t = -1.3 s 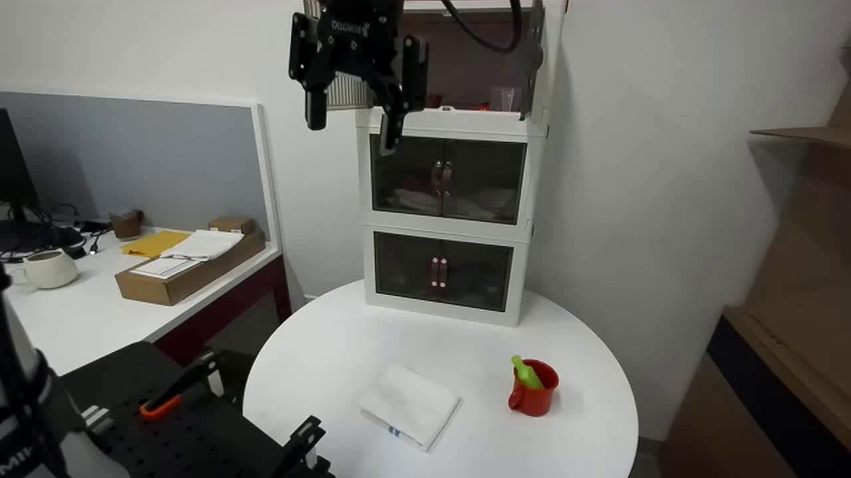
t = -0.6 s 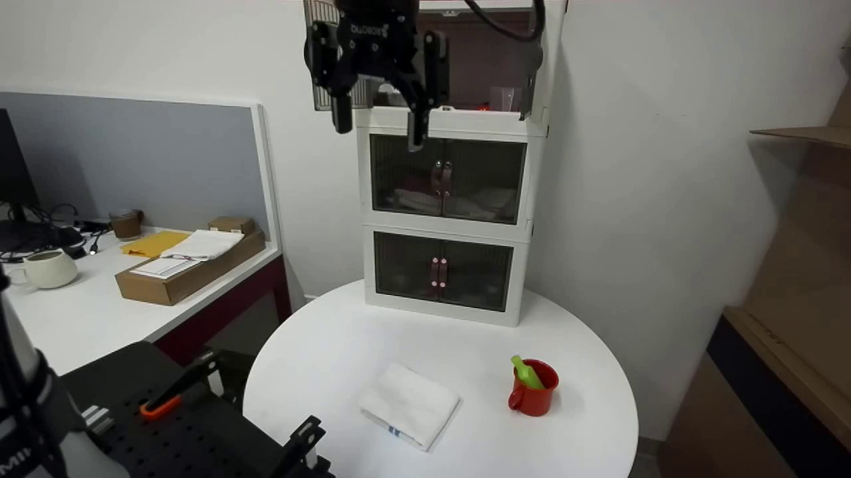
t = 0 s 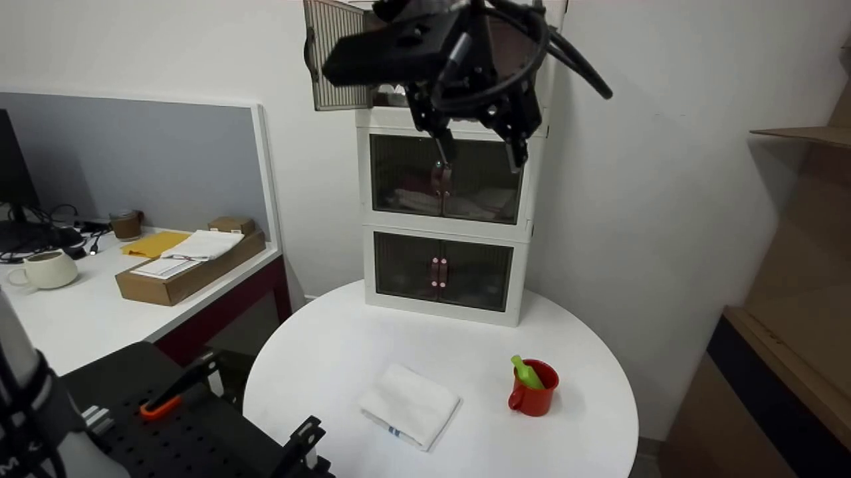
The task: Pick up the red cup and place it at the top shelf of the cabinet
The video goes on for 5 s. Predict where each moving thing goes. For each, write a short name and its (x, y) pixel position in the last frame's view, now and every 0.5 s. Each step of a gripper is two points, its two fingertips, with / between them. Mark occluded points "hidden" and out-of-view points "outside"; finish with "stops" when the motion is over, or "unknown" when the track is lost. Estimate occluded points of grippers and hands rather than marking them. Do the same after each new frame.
red cup with green utensil: (533, 388) (533, 388) (533, 388) (533, 388) (533, 388) (533, 389) (534, 390) (535, 388) (535, 382) (521, 357) (480, 295)
gripper: (518, 165)/(456, 159) (551, 283)/(497, 260) (558, 349)/(517, 317) (562, 381)/(526, 349) (542, 396)/(510, 365) (539, 404)/(508, 374) (540, 408)/(512, 381) (533, 408)/(515, 391) (526, 402)/(521, 397) (510, 373)/(506, 369) (475, 309)/(470, 305)

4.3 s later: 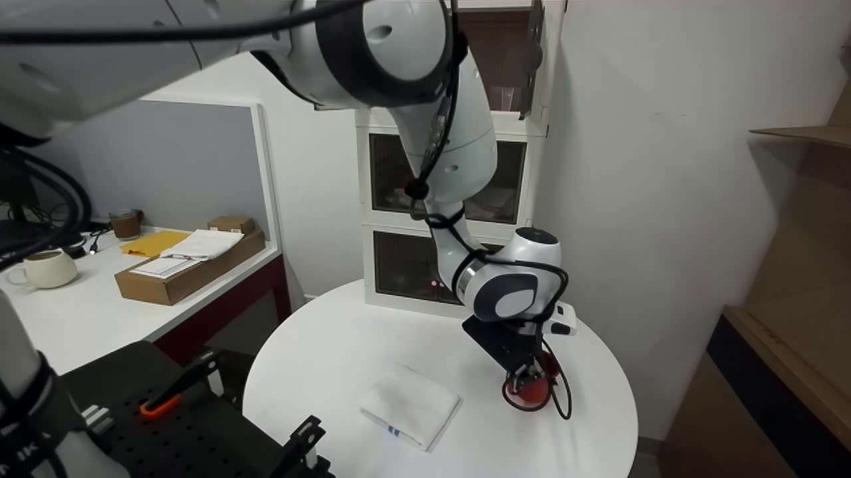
red cup with green utensil: (535, 378) (493, 316) (452, 253) (433, 168) (438, 116) (463, 94) (472, 87) (473, 91) (471, 97) stops
gripper: (518, 389)/(513, 385) (490, 331)/(485, 327) (440, 262)/(434, 259) (409, 171)/(403, 170) (436, 120)/(430, 119) (454, 103)/(449, 100) (460, 101)/(455, 98) (463, 108)/(459, 105) (469, 112)/(457, 103) (479, 105)/(453, 89) (464, 82)/(432, 66)

